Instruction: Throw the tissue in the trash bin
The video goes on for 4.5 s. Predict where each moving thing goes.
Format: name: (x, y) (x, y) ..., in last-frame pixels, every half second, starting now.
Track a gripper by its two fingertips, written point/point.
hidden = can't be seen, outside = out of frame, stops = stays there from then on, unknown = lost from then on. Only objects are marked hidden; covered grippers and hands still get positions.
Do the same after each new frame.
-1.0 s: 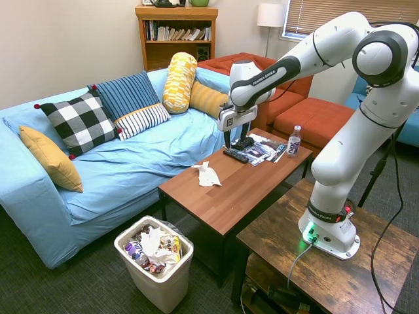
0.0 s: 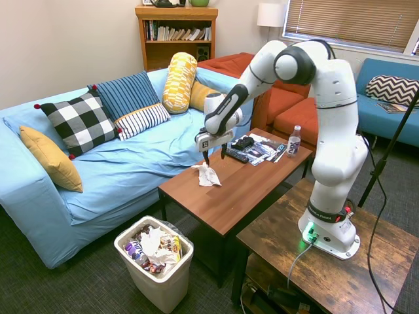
crumpled white tissue: (208, 175) (208, 175) (208, 175) (207, 176) (207, 177) (198, 180) (185, 184) (174, 196) (166, 218) (158, 239)
robot gripper: (208, 165)/(223, 158) (203, 172)/(217, 166) (201, 175)/(215, 169) (201, 177)/(212, 172) (203, 177)/(209, 174) (196, 178)/(200, 177) (183, 181)/(186, 180) (172, 191)/(175, 190) (164, 210)/(167, 208) (156, 229)/(159, 227)

